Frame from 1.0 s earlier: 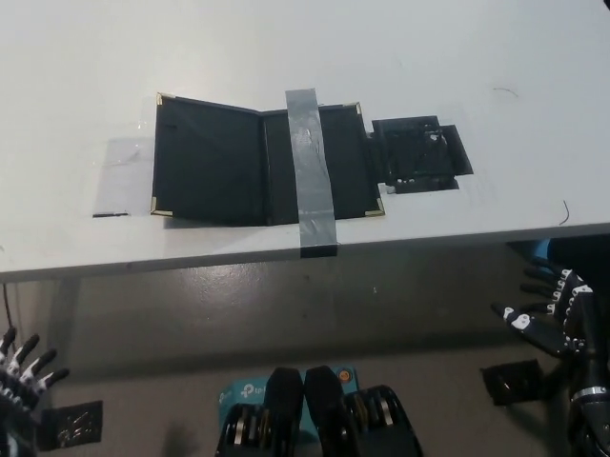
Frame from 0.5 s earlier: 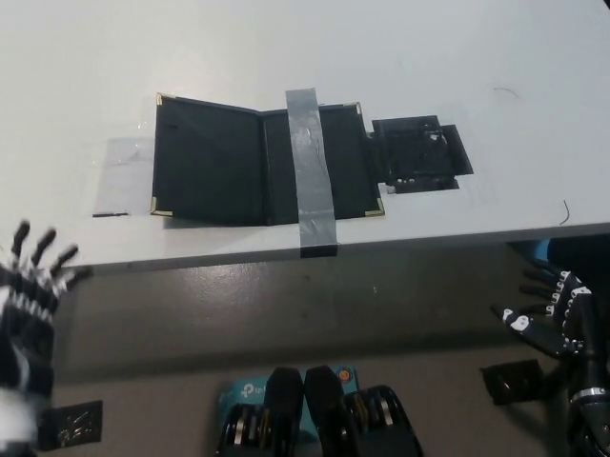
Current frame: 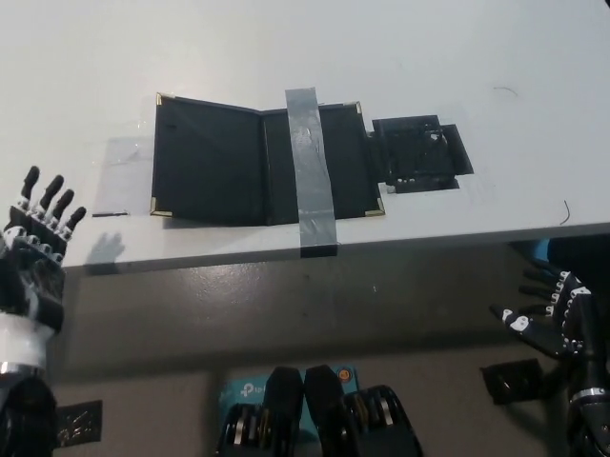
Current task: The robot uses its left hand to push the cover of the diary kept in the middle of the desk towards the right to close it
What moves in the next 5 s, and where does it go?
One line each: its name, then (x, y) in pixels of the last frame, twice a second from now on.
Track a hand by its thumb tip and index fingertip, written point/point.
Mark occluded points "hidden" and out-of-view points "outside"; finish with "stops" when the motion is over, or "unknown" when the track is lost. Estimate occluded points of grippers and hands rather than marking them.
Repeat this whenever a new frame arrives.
black diary with gold corners: (266, 162) (266, 162) (267, 162) (270, 161) (281, 155) (301, 148) (321, 147) (328, 160) (330, 160) (322, 160) (319, 160)
left robot hand: (0, 193)/(35, 169) (52, 171)/(96, 171) (96, 133)/(132, 150) (112, 129)/(147, 155) (154, 132)/(189, 159) (230, 129)/(254, 157) (318, 161)/(291, 155) (366, 232)/(315, 183) (361, 261)/(322, 193) (346, 228)/(296, 199) (246, 237)/(235, 224)
right robot hand: (492, 308)/(531, 262) (494, 309)/(532, 261) (493, 306)/(531, 259) (492, 305)/(531, 257) (494, 307)/(532, 259) (492, 310)/(529, 261) (491, 317)/(525, 268) (486, 319)/(518, 271) (477, 322)/(506, 273) (476, 324)/(505, 274) (476, 329)/(506, 277)

